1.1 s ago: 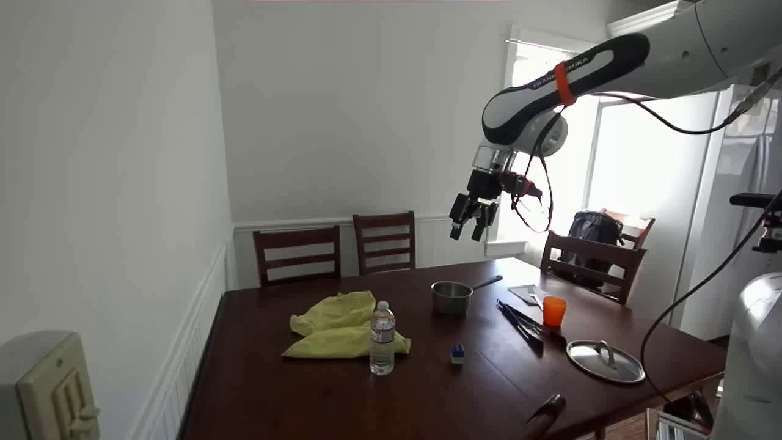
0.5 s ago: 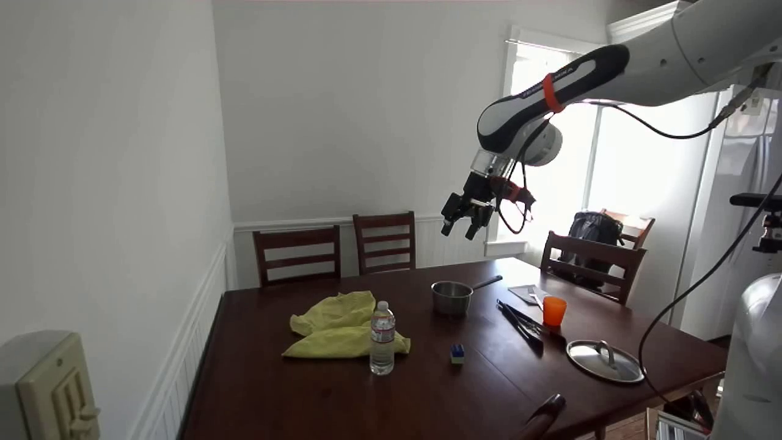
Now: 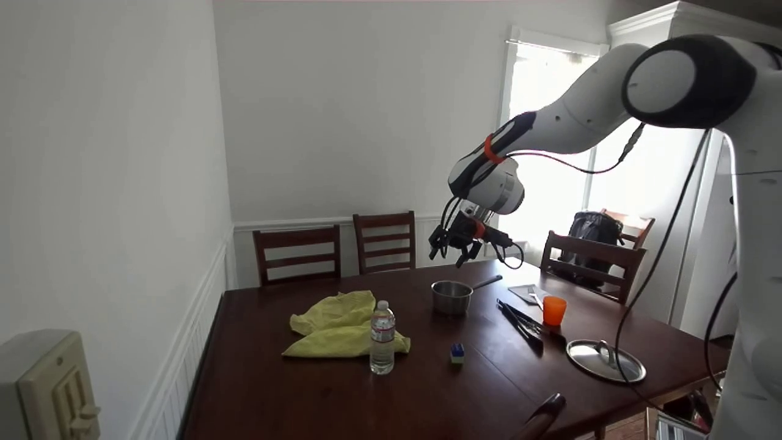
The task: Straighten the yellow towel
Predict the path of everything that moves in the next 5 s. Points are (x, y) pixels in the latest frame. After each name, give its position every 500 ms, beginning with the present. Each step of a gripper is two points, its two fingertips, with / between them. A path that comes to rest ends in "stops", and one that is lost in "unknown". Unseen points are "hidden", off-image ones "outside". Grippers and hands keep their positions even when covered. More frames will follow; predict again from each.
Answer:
yellow towel: (343, 329) (343, 329) (343, 329) (343, 329) (343, 329) (343, 329) (343, 329) (343, 329) (343, 324) (350, 309) (358, 290)
gripper: (457, 267)/(433, 259) (460, 282)/(435, 273) (459, 308)/(434, 298) (451, 329)/(424, 320) (442, 328)/(418, 315) (428, 335)/(411, 323) (418, 345)/(404, 336) (411, 347)/(407, 344) (398, 319)/(397, 319) (377, 244)/(377, 243) (375, 226)/(375, 226)

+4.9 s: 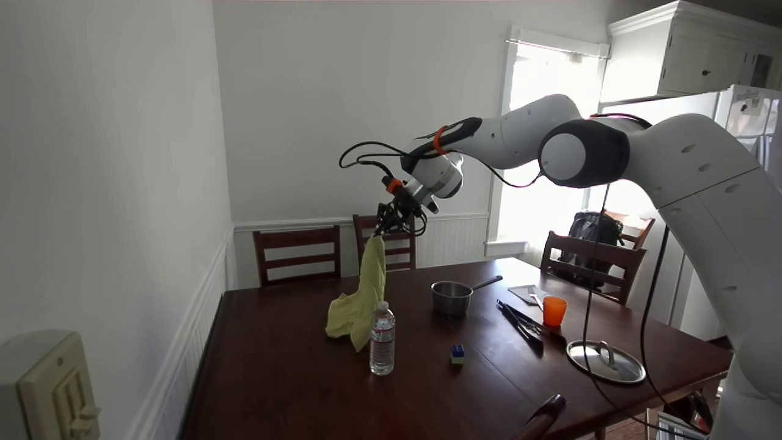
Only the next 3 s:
yellow towel: (360, 301) (350, 260) (326, 258) (331, 273) (360, 286) (372, 293) (375, 298)
gripper: (376, 238)/(376, 237) (357, 182)/(357, 181) (339, 176)/(339, 175) (342, 189)/(342, 188) (386, 217)/(386, 217) (406, 221)/(404, 216) (377, 224)/(372, 207)

